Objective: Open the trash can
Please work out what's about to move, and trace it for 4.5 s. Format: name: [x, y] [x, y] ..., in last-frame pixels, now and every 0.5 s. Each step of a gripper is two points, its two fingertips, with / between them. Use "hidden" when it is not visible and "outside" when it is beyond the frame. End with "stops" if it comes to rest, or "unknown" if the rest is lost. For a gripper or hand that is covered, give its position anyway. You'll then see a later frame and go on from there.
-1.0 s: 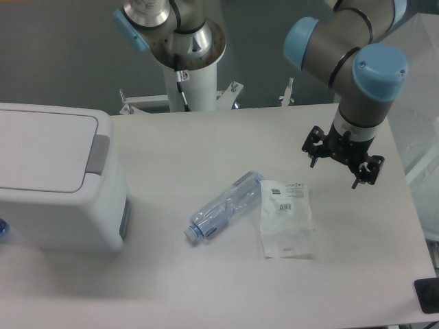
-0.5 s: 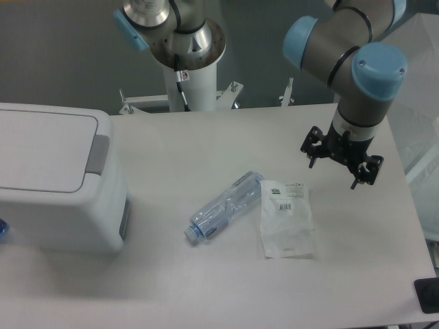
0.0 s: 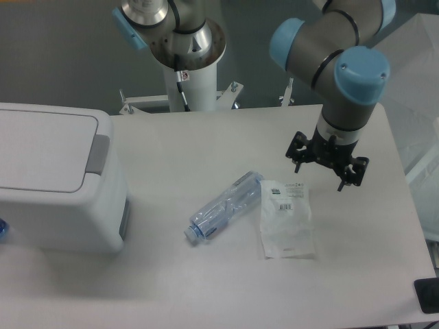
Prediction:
white trash can lid: [44, 151] [44, 151] [44, 151] [44, 151] [44, 151] [34, 133] [11, 93] hidden hidden hidden
gripper: [339, 187]/[299, 170] [316, 185]/[273, 171] [261, 179]/[215, 164] [202, 167]/[153, 151] [166, 168]/[116, 151] [153, 172]/[105, 154] [154, 179]/[106, 162] [154, 179]/[106, 162] [214, 185]/[164, 173] [298, 176]/[250, 167]

